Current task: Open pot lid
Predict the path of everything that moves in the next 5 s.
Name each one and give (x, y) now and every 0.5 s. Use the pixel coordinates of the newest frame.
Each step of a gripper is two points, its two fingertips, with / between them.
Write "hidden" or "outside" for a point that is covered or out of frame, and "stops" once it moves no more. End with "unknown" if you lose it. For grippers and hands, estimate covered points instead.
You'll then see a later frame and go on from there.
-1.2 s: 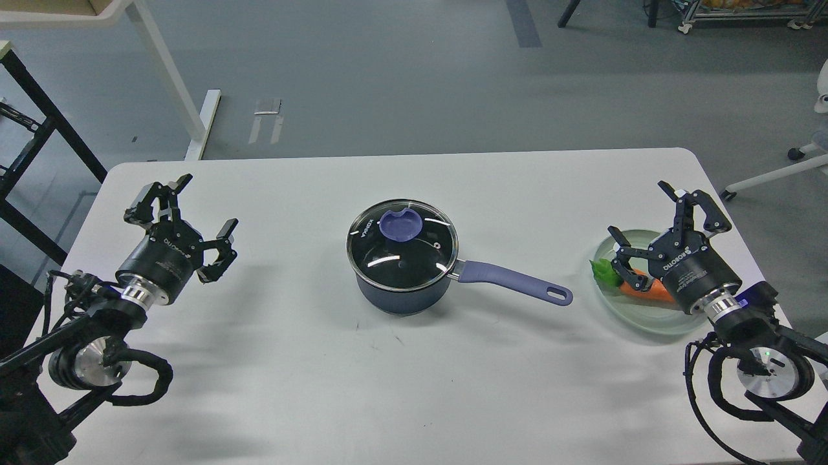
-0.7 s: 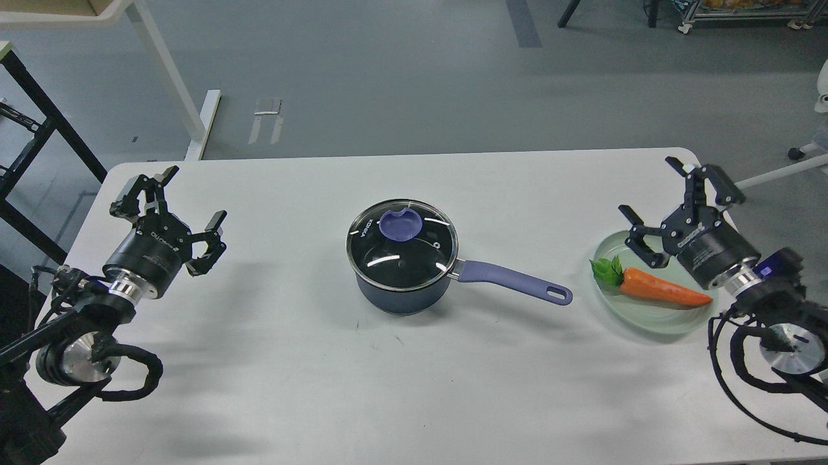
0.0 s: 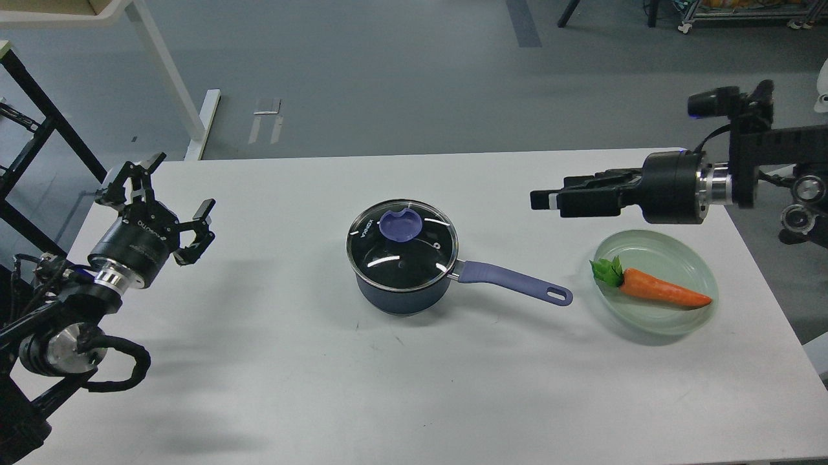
glass lid with blue knob: (402, 244) (402, 244) (402, 244) (406, 243) (409, 243) (408, 244) (408, 244) (408, 244) (393, 221) (294, 220) (214, 253)
robot's left gripper: (160, 155)/(206, 197) (159, 151)/(206, 194) (163, 152)/(210, 194) (152, 136)/(199, 181) (328, 111)/(308, 127) (443, 244)/(422, 194) (440, 232)/(412, 192) (424, 240)/(409, 219) (424, 226)/(414, 213) (297, 188)/(286, 174) (217, 262)/(203, 248)
robot's right gripper: (529, 214)/(560, 197) (501, 294)/(522, 254) (507, 307)/(517, 279) (513, 294)/(516, 284) (511, 295)/(515, 285) (510, 296)/(514, 286) stops

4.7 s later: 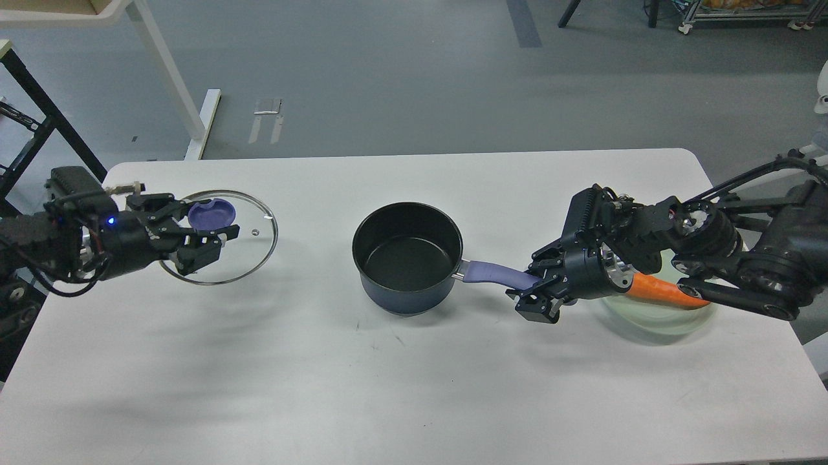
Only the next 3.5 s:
glass lid with blue knob: (219, 236) (210, 268) (202, 299) (207, 302) stops
robot's left gripper: (235, 226)/(222, 214) (219, 273)/(203, 259) (221, 294)/(194, 272) (218, 293)/(180, 268) (172, 105)/(169, 150) (169, 87)/(171, 135) (176, 85)/(185, 135) (170, 109)/(211, 156)
robot's right gripper: (511, 301)/(515, 290) (510, 303)/(514, 292) (511, 302)/(515, 291) (510, 302)/(514, 291) (507, 316)/(522, 276) (516, 252)/(543, 218) (597, 59)/(601, 104) (634, 115)/(595, 165)

